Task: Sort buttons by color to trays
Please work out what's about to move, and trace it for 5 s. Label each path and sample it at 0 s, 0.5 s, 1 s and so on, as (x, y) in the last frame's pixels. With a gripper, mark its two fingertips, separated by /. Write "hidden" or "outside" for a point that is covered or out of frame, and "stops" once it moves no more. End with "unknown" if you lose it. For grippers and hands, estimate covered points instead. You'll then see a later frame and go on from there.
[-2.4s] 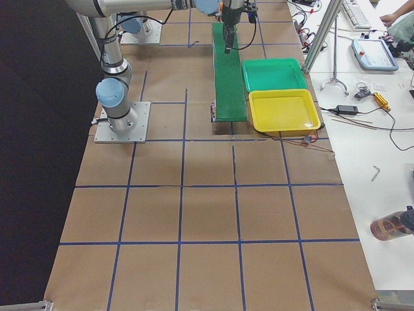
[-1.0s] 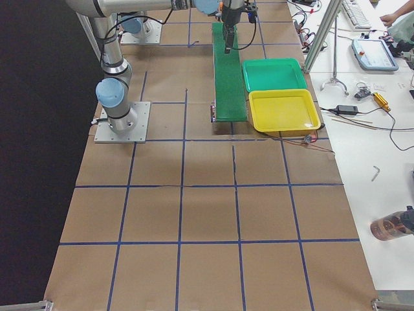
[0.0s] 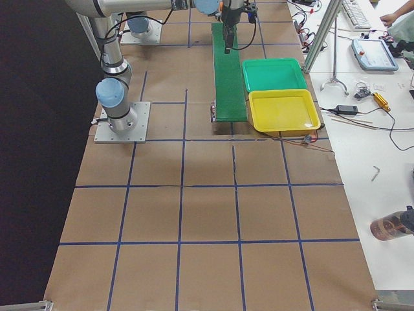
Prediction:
orange cylinder: (221, 6) (221, 6) (221, 6) (221, 6) (221, 6) hidden hidden hidden (221, 25) (222, 28) (222, 34)
robot's left gripper: outside outside outside outside/(207, 3) (208, 5)/(204, 9) (209, 4)/(207, 7) outside/(215, 1) (225, 8)/(219, 9) (224, 21)/(217, 20) (224, 28)/(216, 27) (226, 27)/(215, 26)

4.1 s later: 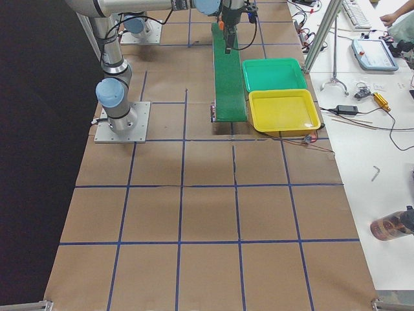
orange cylinder: (221, 25) (222, 30) (222, 35) (223, 41) (224, 47) (225, 52) (225, 57) (226, 63) (226, 68) (227, 74) (227, 80)
robot's left gripper: (224, 24)/(216, 23) (224, 29)/(216, 28) (228, 23)/(215, 22) (226, 5)/(214, 7) (219, 3)/(211, 7) (215, 9)/(210, 14) (214, 11)/(211, 16) (213, 12)/(210, 16) (213, 12)/(212, 14) (219, 3)/(216, 5) (227, 9)/(223, 9)
robot's right gripper: (226, 41)/(227, 53) (226, 41)/(227, 53) (226, 41)/(227, 53) (223, 41)/(229, 53) (213, 50)/(225, 61) (207, 50)/(225, 56) (211, 50)/(230, 52) (212, 51)/(230, 52) (213, 53)/(232, 53) stops

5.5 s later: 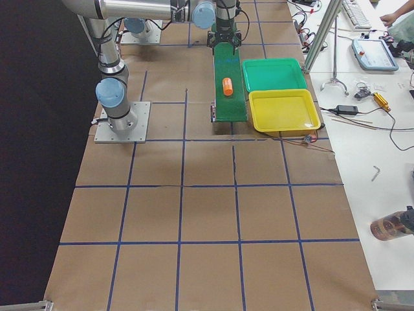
orange cylinder: (228, 86) (228, 92) (228, 99) (229, 106) (229, 116) (228, 127) (225, 135) (223, 144) (221, 146) stops
green push button: hidden hidden hidden (226, 45) (226, 47) (227, 52) (227, 57) (228, 62) (228, 68) (229, 74) (229, 80)
robot's left gripper: (228, 23)/(223, 23) (226, 30)/(220, 29) (232, 19)/(219, 20) (232, 6)/(220, 9) (230, 1)/(222, 6) outside/(223, 4) (227, 3)/(223, 8) (227, 6)/(224, 10) outside/(227, 1) (232, 7)/(226, 8) (227, 23)/(219, 22)
robot's right gripper: (214, 55)/(233, 54) (214, 55)/(232, 55) (213, 55)/(232, 55) (213, 54)/(232, 55) (213, 55)/(232, 55) (213, 55)/(232, 55) (213, 56)/(231, 56) (213, 56)/(231, 57) (217, 63)/(234, 62) (220, 70)/(236, 68) (219, 77)/(235, 75)

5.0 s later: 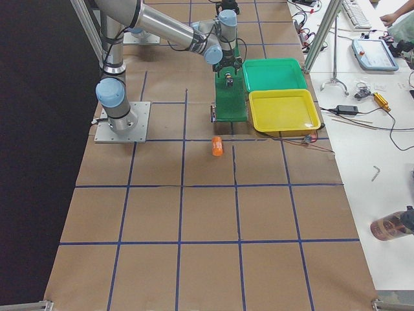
green push button: (229, 80) (230, 86) (239, 83) (253, 74) (260, 71) (261, 74) stops
orange cylinder: hidden (222, 27) hidden hidden hidden hidden (224, 53) (224, 59) (225, 64) (225, 70) (226, 76)
robot's left gripper: (226, 23)/(219, 23) (225, 27)/(216, 26) (228, 15)/(217, 16) (230, 1)/(223, 5) outside/(233, 6) (233, 8)/(233, 14) (233, 12)/(232, 18) (233, 13)/(233, 16) (235, 8)/(234, 11) (232, 14)/(227, 15) (225, 24)/(219, 24)
robot's right gripper: (219, 78)/(235, 75) (223, 87)/(233, 86) (230, 89)/(236, 88) (248, 76)/(254, 74) (260, 70)/(266, 68) (259, 67)/(270, 63) (254, 63)/(270, 58) (225, 58)/(244, 56) (214, 52)/(232, 52) (212, 54)/(230, 54) (212, 55)/(230, 55)

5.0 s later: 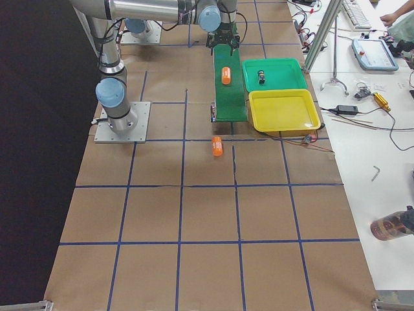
orange cylinder: (226, 76) (226, 82) (227, 89) (227, 95) (228, 102) (228, 115) (228, 128) (228, 137) (227, 144) stops
green push button: hidden hidden hidden hidden hidden hidden (227, 55) (227, 59) (228, 65) (231, 67) (235, 68)
robot's left gripper: (225, 24)/(219, 24) (227, 27)/(218, 26) (232, 15)/(220, 16) (230, 9)/(220, 12) (234, 11)/(224, 15) (232, 14)/(222, 18) (231, 17)/(221, 21) (233, 16)/(224, 20) (231, 20)/(225, 22) (230, 18)/(229, 18) (231, 15)/(230, 15)
robot's right gripper: (212, 55)/(230, 55) (211, 56)/(228, 57) (211, 57)/(228, 58) (214, 60)/(232, 60) (215, 62)/(232, 62) (216, 62)/(233, 62) (218, 60)/(234, 59) (220, 56)/(235, 55) (220, 63)/(235, 62) (224, 73)/(237, 73) (229, 77)/(234, 77)

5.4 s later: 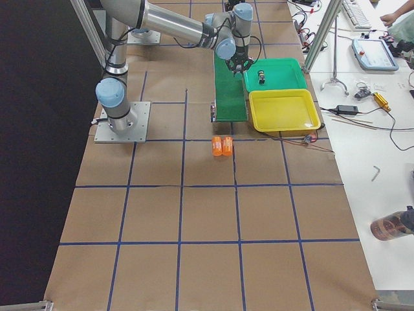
green push button: (239, 69) (254, 75) (269, 82) (275, 84) stops
yellow push button: hidden hidden hidden hidden (226, 43) (227, 47) (227, 52) (228, 58) (229, 63) (230, 68) (231, 74)
robot's left gripper: (232, 18)/(231, 18) (226, 30)/(225, 30) (225, 33)/(220, 33) (228, 28)/(218, 29) (225, 14)/(215, 16) (221, 9)/(211, 8) (222, 14)/(212, 13) (219, 21)/(209, 19) (218, 20)/(213, 20) (222, 15)/(217, 14) (225, 20)/(219, 20)
robot's right gripper: (235, 76)/(241, 76) (261, 75)/(267, 75) (270, 68)/(285, 66) (254, 57)/(271, 57) (229, 54)/(246, 57) (224, 56)/(241, 59) (223, 57)/(240, 59) (221, 54)/(237, 55) (218, 59)/(233, 59) (219, 68)/(234, 68) (226, 78)/(235, 78)

